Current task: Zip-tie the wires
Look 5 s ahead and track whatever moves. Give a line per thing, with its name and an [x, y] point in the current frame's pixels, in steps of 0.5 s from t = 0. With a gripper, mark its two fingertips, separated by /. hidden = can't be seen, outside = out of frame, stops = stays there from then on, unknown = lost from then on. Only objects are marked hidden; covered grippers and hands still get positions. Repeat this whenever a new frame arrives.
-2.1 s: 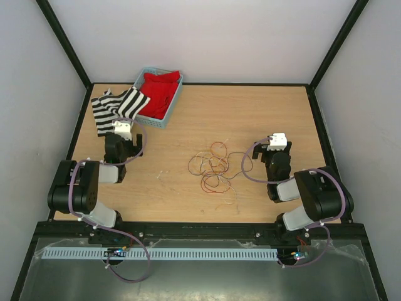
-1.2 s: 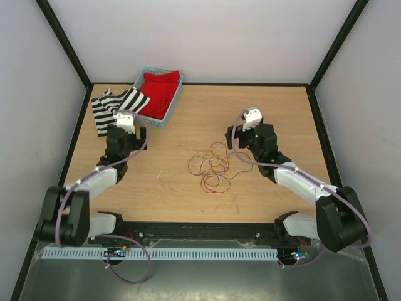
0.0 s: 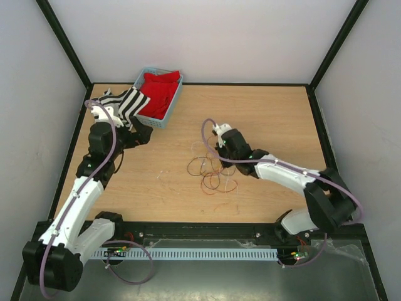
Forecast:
dark purple wire: [211, 169] [247, 89] [257, 105] [261, 108] [263, 107] [263, 107] [258, 109] [248, 114] stops
red wire: [217, 171] [245, 94] [254, 107] [253, 108] [253, 108] [254, 107] [248, 107] [239, 109] [238, 114] stops
white wire: [213, 165] [245, 82] [254, 104] [256, 105] [257, 105] [257, 105] [253, 107] [246, 112] stops
yellow wire: [217, 174] [246, 96] [256, 107] [256, 103] [256, 103] [256, 103] [251, 101] [244, 98] stops
orange wire: [216, 169] [244, 99] [253, 108] [254, 104] [254, 104] [254, 104] [249, 105] [240, 108] stops
translucent zip tie: [216, 151] [216, 151] [216, 151] [216, 151] [216, 151] [216, 151] [216, 151] [216, 151] [215, 151] [211, 147] [200, 138]
robot's left gripper: [132, 131]/[151, 128] [129, 127]/[149, 124] [135, 127]/[154, 125] [143, 126]/[160, 123] [146, 127]/[162, 125] [146, 127]/[163, 125] [162, 112]/[176, 112] [206, 145]/[219, 146] [212, 160]/[226, 160] [200, 150]/[214, 149] [190, 135]/[204, 134]
robot's right gripper: [221, 158]/[221, 158] [259, 80]/[259, 80] [256, 89]/[270, 90] [257, 87]/[273, 88] [237, 116]/[249, 115] [244, 120]/[248, 120] [251, 89]/[251, 89] [257, 72]/[257, 72] [259, 73]/[259, 73] [260, 71]/[260, 71] [261, 69]/[261, 69]

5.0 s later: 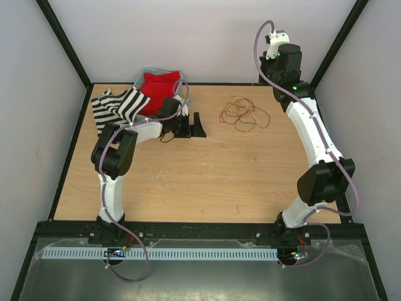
dark purple wire: [247, 116] [246, 115] [246, 115] [243, 117] [237, 113] [234, 108] stops
red wire: [237, 114] [240, 114] [241, 114] [238, 110] [229, 103] [222, 102] stops
white wire: [245, 115] [243, 114] [243, 114] [239, 107] [231, 100] [226, 104] stops
yellow wire: [243, 99] [244, 97] [246, 95] [245, 91] [240, 79] [231, 63] [218, 61] [208, 111] [210, 143] [213, 147] [216, 152]
orange wire: [239, 110] [239, 110] [239, 111] [236, 108] [228, 101] [223, 100] stops
robot's left gripper: [191, 136]/[205, 136] [214, 98]/[229, 106] [235, 96]/[250, 106] [244, 82]/[245, 82] [218, 33]/[219, 33] [205, 6]/[208, 8] [176, 37]/[177, 37] [146, 103]/[147, 103] [149, 141]/[149, 141] [153, 155]/[154, 155] [152, 159]/[153, 160]
robot's right gripper: [261, 69]/[261, 69] [263, 57]/[263, 57] [260, 56]/[260, 56] [283, 68]/[283, 68] [284, 108]/[284, 108] [286, 109]/[286, 109] [278, 107]/[278, 107] [269, 127]/[269, 127] [272, 148]/[272, 148] [277, 149]/[277, 149] [286, 153]/[286, 153]

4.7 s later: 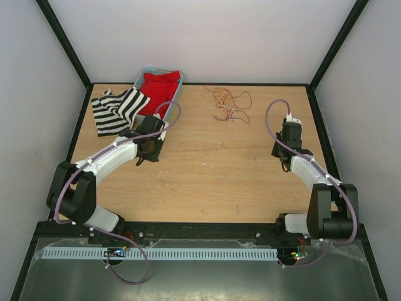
yellow wire: [214, 149] [217, 153] [217, 153] [216, 152] [215, 153] [213, 156] [208, 157] stops
robot's left gripper: [154, 159]/[154, 159] [151, 161]/[151, 161] [144, 160]/[144, 160] [141, 157]/[143, 158] [137, 157]/[141, 158] [127, 149]/[147, 153] [127, 143]/[148, 143] [133, 121]/[154, 122] [136, 122]/[156, 124] [138, 122]/[158, 124] [141, 120]/[160, 122]
robot's right gripper: [279, 150]/[279, 150] [287, 154]/[287, 154] [285, 156]/[285, 156] [286, 153]/[286, 153] [281, 152]/[293, 154] [273, 148]/[291, 151] [266, 133]/[283, 137] [244, 109]/[257, 110] [240, 119]/[252, 118] [232, 121]/[243, 118] [241, 121]/[241, 121]

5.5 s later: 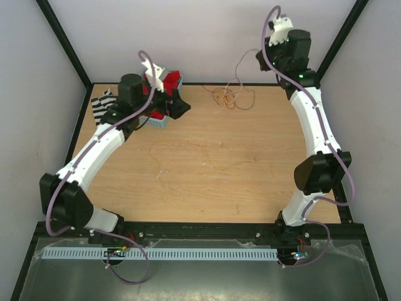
dark purple wire: [240, 86] [247, 78] [253, 69] [277, 72] [297, 76] [299, 80] [300, 87] [284, 100] [261, 107] [251, 108] [251, 108]
red wire: [223, 97] [228, 98] [233, 99] [229, 99] [225, 99] [219, 99] [215, 99] [213, 100] stops
white wire: [229, 95] [237, 99] [236, 103] [231, 103] [227, 103] [221, 103] [218, 103] stops
robot's left gripper: [172, 97]/[189, 105] [207, 81]/[222, 92] [231, 81]/[246, 92] [231, 104]/[245, 113] [226, 93]/[241, 100] [212, 93]/[228, 96] [195, 94]/[211, 94] [202, 100]/[217, 101] [204, 99]/[217, 102] [201, 99]/[212, 104] [214, 100]/[223, 113]
robot's right gripper: [257, 56]/[257, 56] [262, 41]/[262, 41] [272, 33]/[272, 33] [297, 28]/[297, 28] [383, 55]/[383, 55] [364, 67]/[364, 67] [392, 86]/[392, 86] [364, 81]/[364, 81] [300, 90]/[300, 90] [291, 92]/[291, 92] [288, 93]/[288, 93]

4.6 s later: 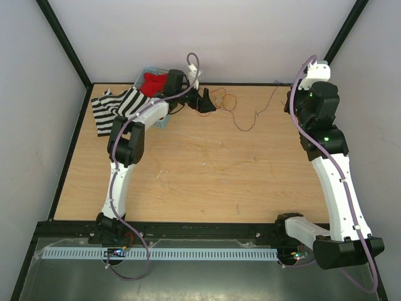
dark purple wire: [251, 108] [251, 108] [250, 108] [249, 108] [241, 114] [232, 121] [228, 141] [228, 148] [230, 149] [228, 150] [227, 150]
robot's left gripper: [205, 101]/[216, 108] [217, 99]/[225, 114] [218, 106]/[224, 116] [218, 113]/[218, 113] [197, 104]/[197, 105] [162, 128]/[162, 128] [151, 146]/[151, 146] [147, 156]/[148, 156] [150, 159]/[151, 159] [140, 157]/[151, 158] [129, 131]/[151, 130]
robot's right gripper: [290, 92]/[290, 92] [288, 94]/[288, 94] [286, 94]/[286, 94] [286, 95]/[286, 95] [277, 98]/[277, 98] [308, 100]/[308, 100] [314, 136]/[314, 136] [303, 147]/[303, 147] [293, 141]/[306, 144] [270, 127]/[289, 130] [235, 106]/[252, 105]

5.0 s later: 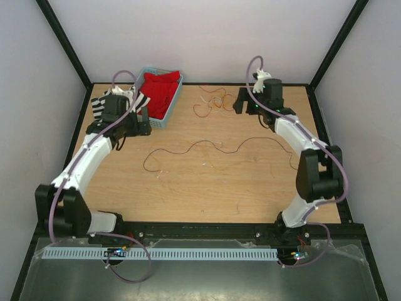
red wire: [213, 102] [213, 102] [213, 102] [214, 87] [216, 101] [217, 122] [218, 122] stops
white wire: [216, 105] [216, 105] [216, 105] [216, 90] [222, 92] [230, 97] [242, 96] [260, 108] [270, 113] stops
orange wire: [222, 102] [222, 102] [222, 102] [217, 94] [220, 101] [226, 109] [227, 110] [228, 114] stops
robot's left gripper: [129, 130]/[151, 129] [142, 115]/[161, 119] [144, 115]/[163, 119] [150, 102]/[167, 107] [182, 82]/[197, 89] [205, 96]/[218, 102] [207, 112]/[222, 118] [210, 111]/[225, 117] [223, 104]/[234, 116] [232, 119]/[239, 134] [237, 120]/[243, 133]
robot's right gripper: [234, 106]/[251, 105] [202, 94]/[216, 88] [203, 103]/[204, 102] [213, 72]/[213, 72] [241, 27]/[241, 27] [246, 30]/[246, 30] [294, 10]/[294, 10] [320, 28]/[320, 28] [305, 35]/[305, 35] [309, 35]/[309, 35] [307, 39]/[307, 39]

